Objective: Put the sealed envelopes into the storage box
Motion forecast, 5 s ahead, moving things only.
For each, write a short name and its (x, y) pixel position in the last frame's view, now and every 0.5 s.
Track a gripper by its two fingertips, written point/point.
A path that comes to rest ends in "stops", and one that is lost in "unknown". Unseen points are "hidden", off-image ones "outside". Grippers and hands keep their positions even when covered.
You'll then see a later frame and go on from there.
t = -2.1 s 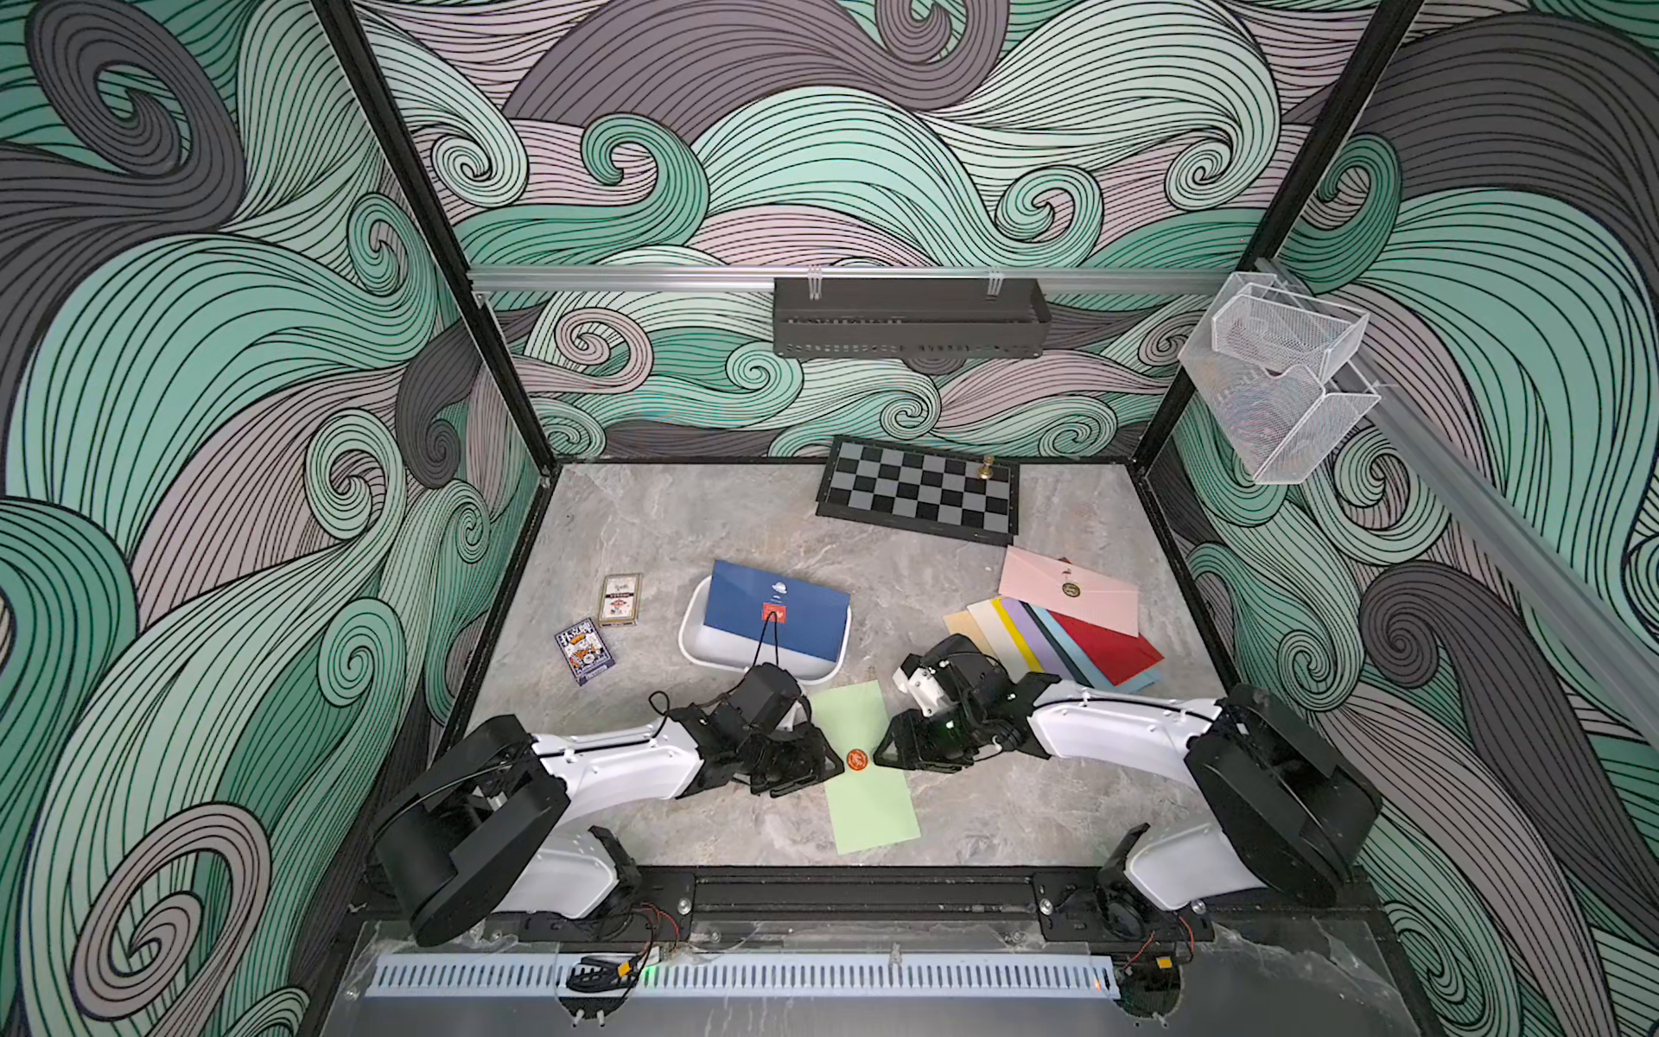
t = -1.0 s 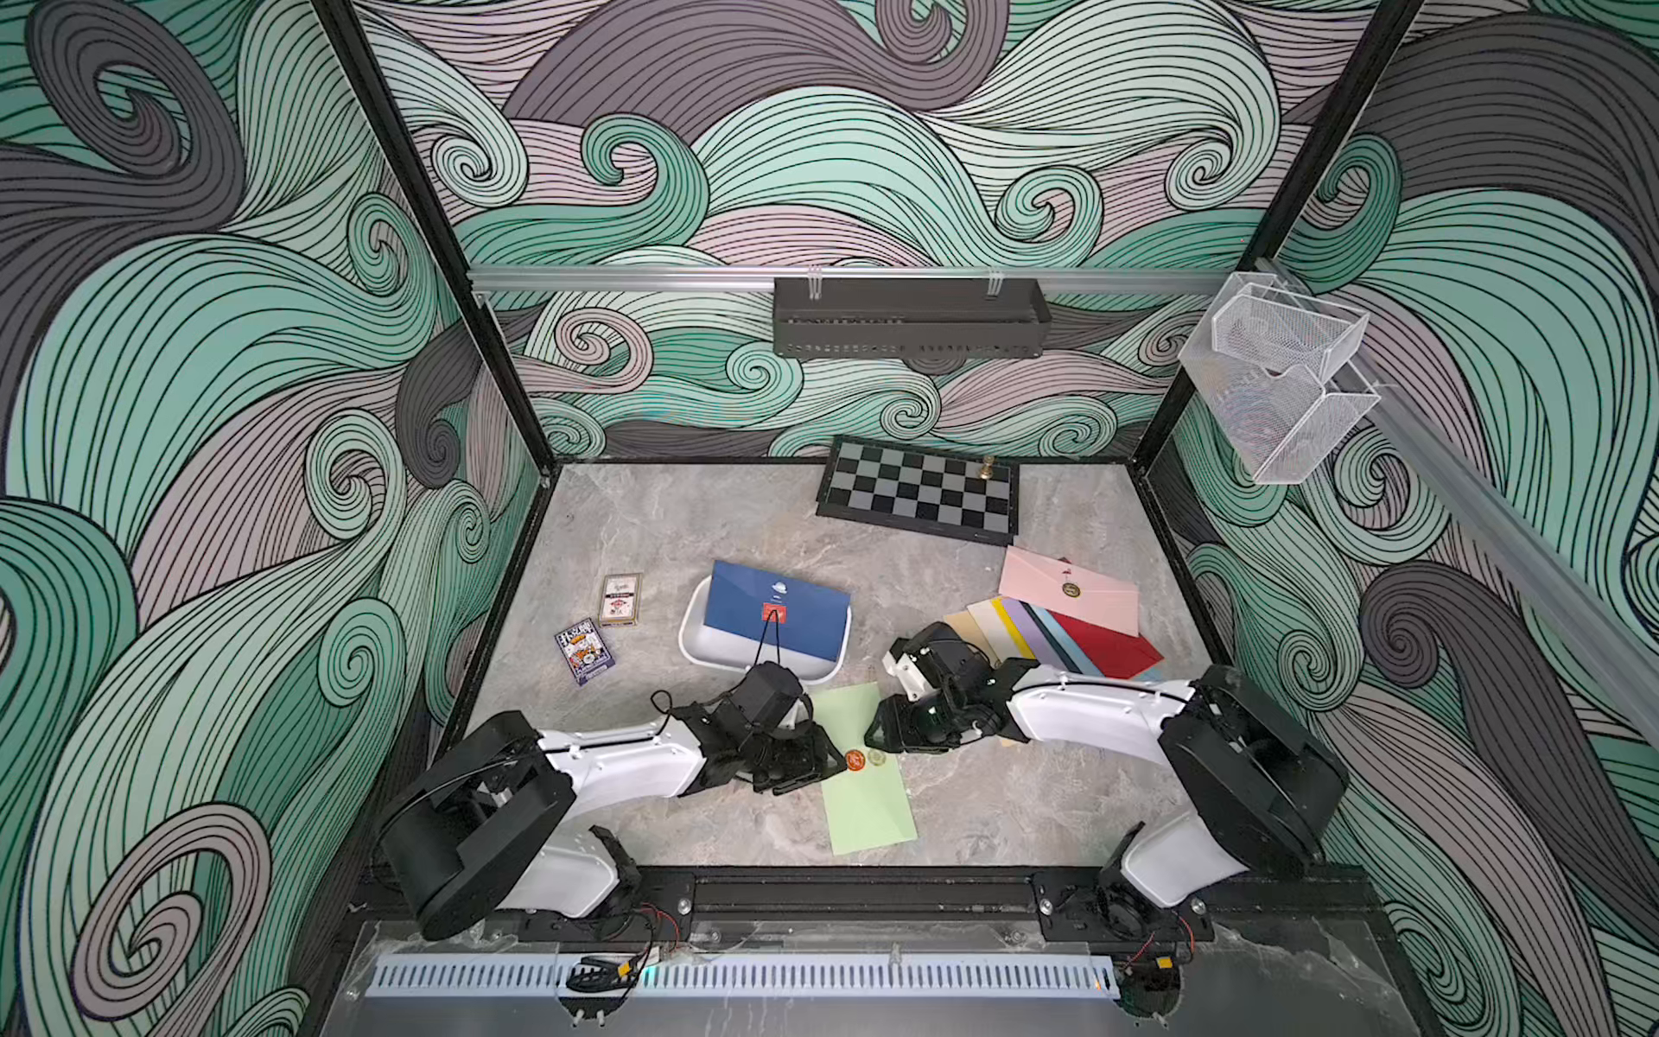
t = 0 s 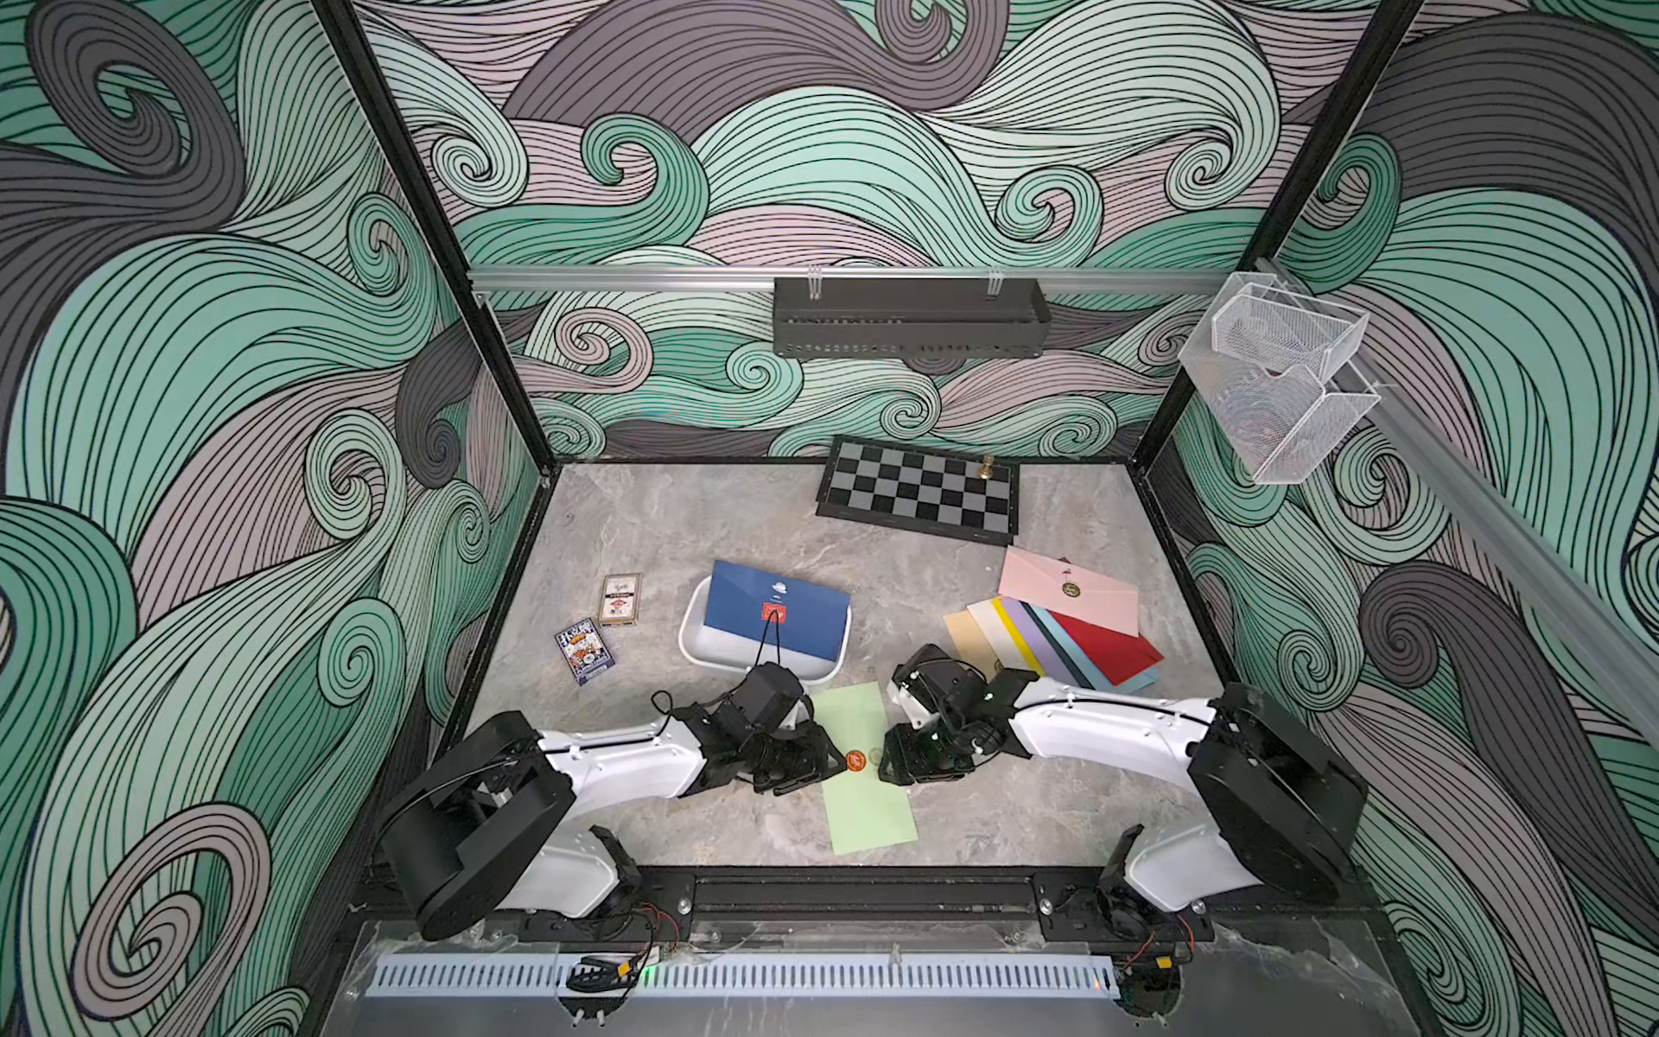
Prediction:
light green envelope: (861, 767) (858, 765) (866, 765) (896, 767) (902, 766) (888, 765) (892, 758) (909, 748) (917, 743) (914, 741) (905, 735)
robot's left gripper: (821, 775)/(846, 766) (820, 776)/(845, 767) (820, 776)/(845, 767) (815, 782)/(841, 774) (853, 792)/(878, 787) (856, 808)/(881, 803) (859, 810)/(884, 805) (924, 799)/(949, 796) (908, 751)/(937, 752) (851, 718)/(881, 721) (849, 710)/(878, 712)
robot's right gripper: (884, 777)/(911, 775) (863, 775)/(890, 777) (851, 765)/(875, 772) (883, 745)/(909, 748) (927, 789)/(958, 792) (893, 777)/(921, 782) (901, 755)/(930, 761) (961, 776)/(994, 784) (974, 754)/(1006, 769) (958, 749)/(986, 764) (949, 742)/(974, 759)

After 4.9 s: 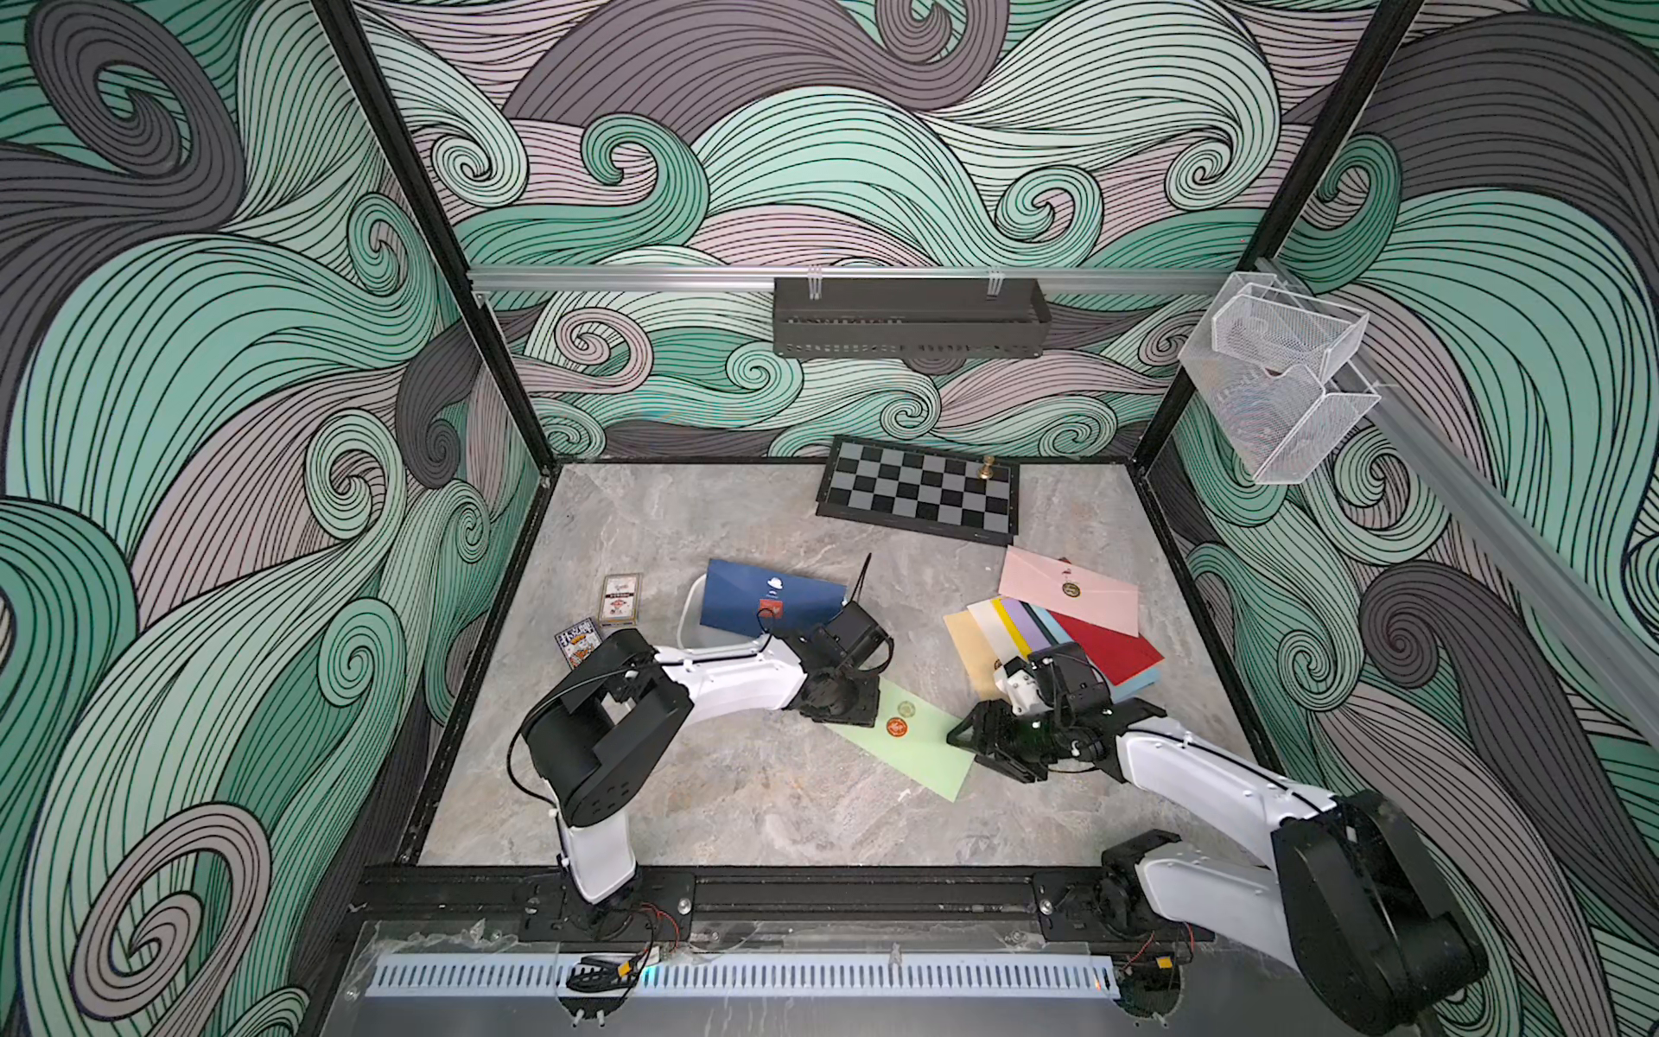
light green envelope: (905, 736) (907, 726) (912, 726) (923, 638) (845, 608) (767, 578) (770, 617) stops
robot's left gripper: (849, 711)/(878, 713) (855, 709)/(883, 709) (855, 718)/(884, 718) (794, 741)/(826, 739) (745, 775)/(778, 769) (742, 779)/(775, 772) (744, 779)/(777, 771) (742, 780)/(775, 772) (722, 774)/(753, 762) stops
robot's right gripper: (949, 743)/(975, 759) (943, 719)/(962, 738) (953, 737)/(954, 738) (963, 668)/(963, 668) (851, 586)/(851, 585) (811, 593)/(811, 593) (807, 609)/(815, 595) (809, 594)/(818, 577) (791, 607)/(801, 588) (778, 586)/(794, 565) (763, 583)/(782, 567)

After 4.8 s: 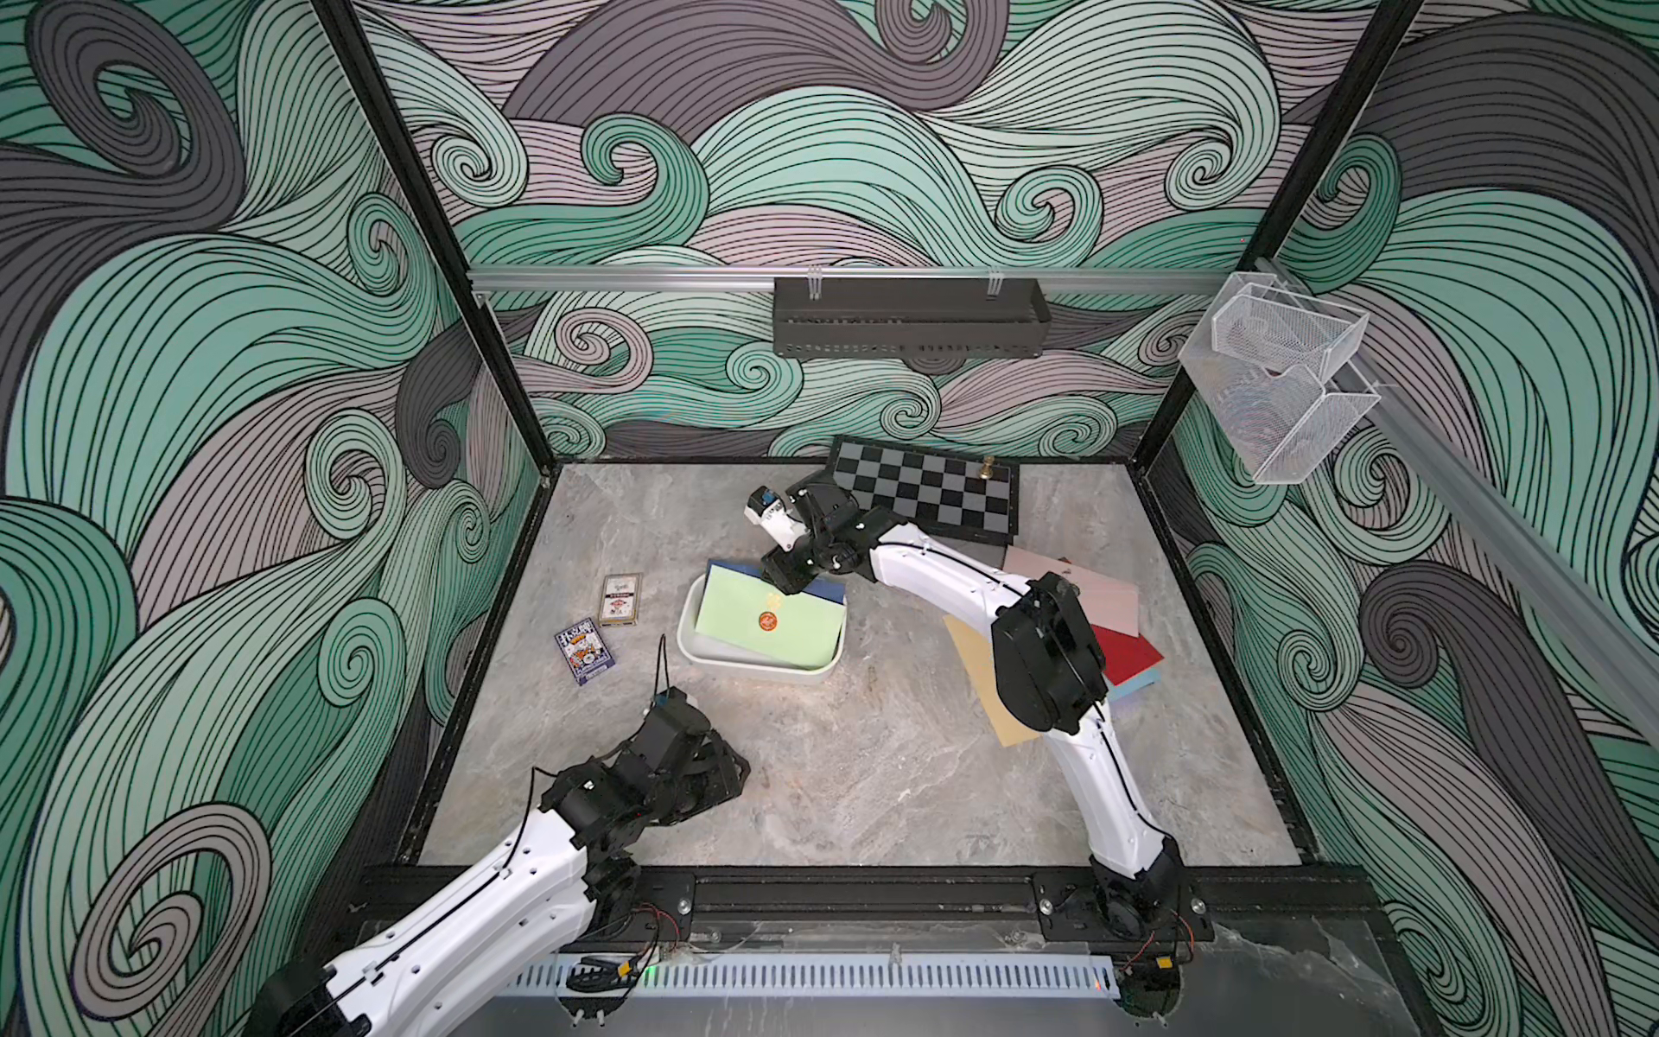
robot's right gripper: (765, 576)/(784, 559) (759, 590)/(777, 575) (755, 587)/(769, 574) (761, 589)/(780, 570) (764, 599)/(781, 581) (764, 600)/(773, 590) (762, 579)/(762, 579) (756, 594)/(757, 592) (757, 598)/(762, 585) (755, 589)/(756, 586) (746, 594)/(746, 594)

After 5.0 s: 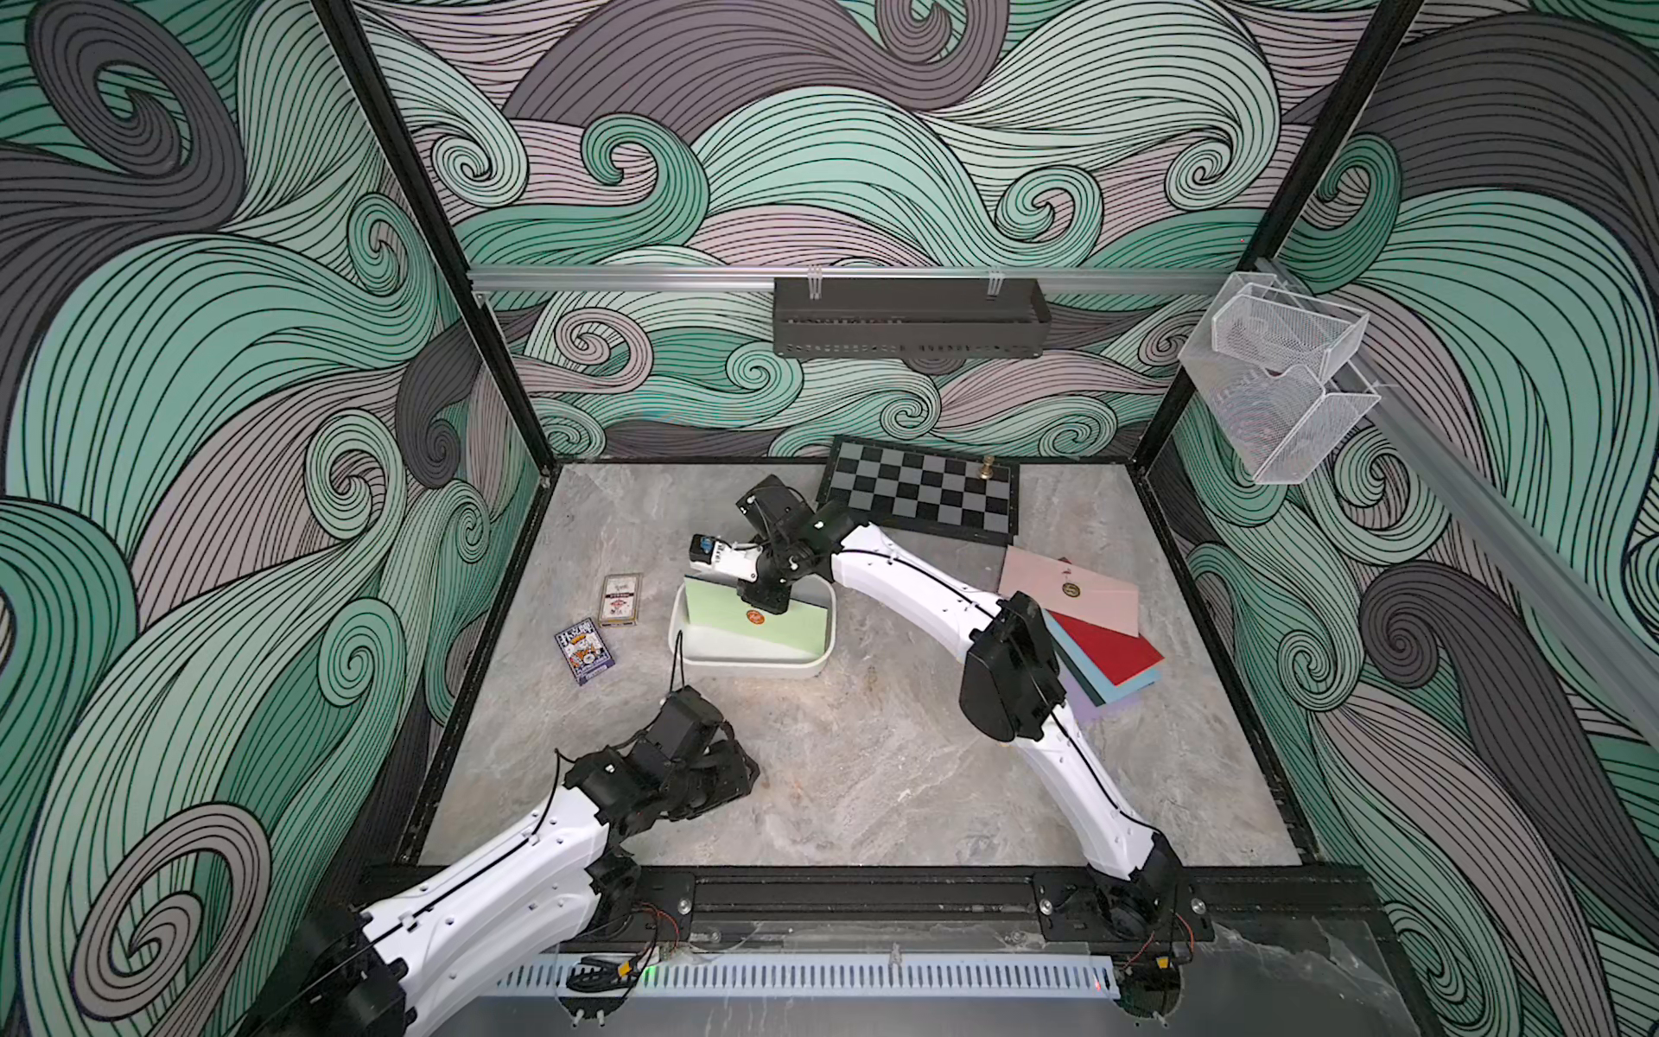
tan envelope: hidden hidden hidden hidden hidden (1006, 674) (1006, 674) (951, 707) (896, 741) (868, 760) (853, 773)
robot's left gripper: (727, 784)/(758, 771) (728, 784)/(759, 770) (730, 782)/(761, 768) (733, 779)/(763, 766) (735, 778)/(765, 765) (733, 780)/(763, 767) (735, 776)/(764, 763) (735, 777)/(764, 764) (739, 783)/(769, 771) (772, 797)/(801, 788) (787, 776)/(815, 768)
robot's right gripper: (746, 594)/(746, 594) (746, 612)/(747, 608) (745, 603)/(745, 603) (743, 607)/(747, 583) (741, 579)/(750, 548) (789, 544)/(812, 524) (958, 671)/(989, 673) (933, 682)/(960, 687) (870, 727)/(899, 727) (900, 738)/(928, 741) (876, 770)/(906, 770)

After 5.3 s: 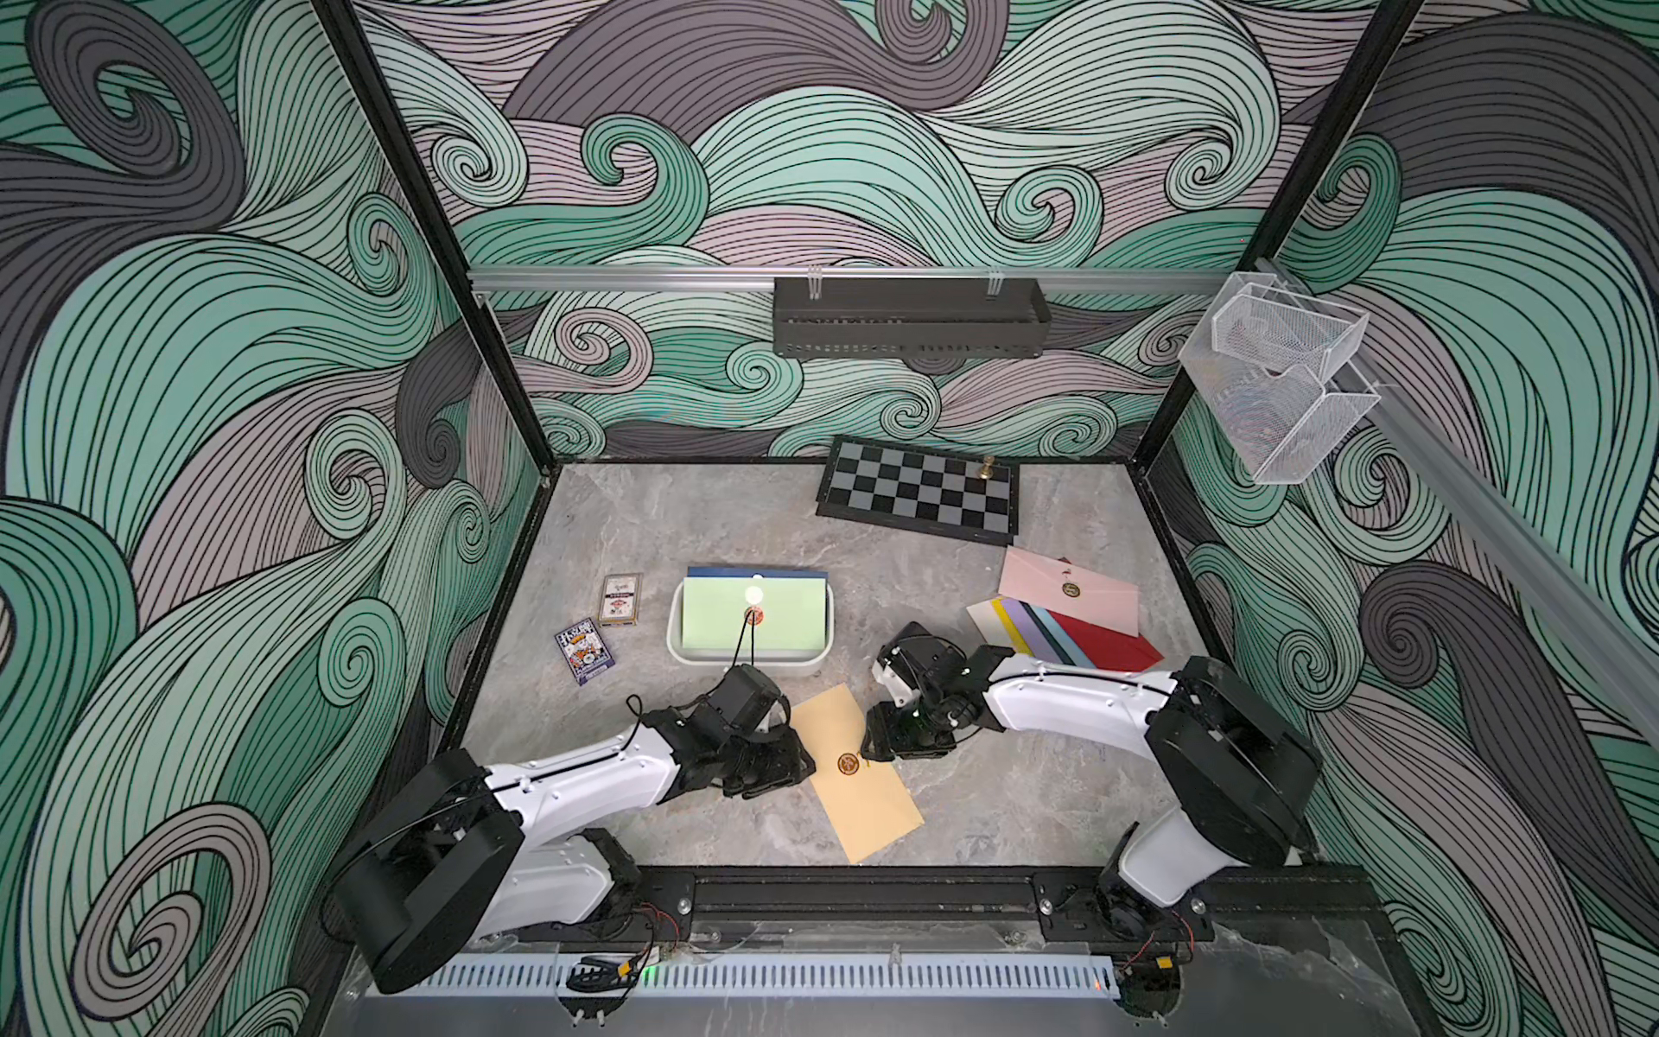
tan envelope: (853, 773) (850, 775) (850, 775) (880, 753) (903, 728) (904, 719) stops
robot's left gripper: (788, 777)/(815, 768) (800, 770)/(823, 762) (802, 772)/(824, 764) (844, 809)/(865, 804) (915, 745)/(945, 744) (835, 712)/(864, 712) (829, 713)/(856, 713) (833, 715)/(860, 713) (817, 734)/(852, 728) stops
robot's right gripper: (866, 756)/(897, 754) (848, 759)/(879, 756) (845, 759)/(874, 758) (899, 709)/(928, 716) (965, 702)/(995, 714) (952, 724)/(983, 735) (947, 720)/(979, 731) (937, 712)/(967, 727) (957, 718)/(990, 728) (950, 714)/(983, 723) (945, 710)/(976, 720)

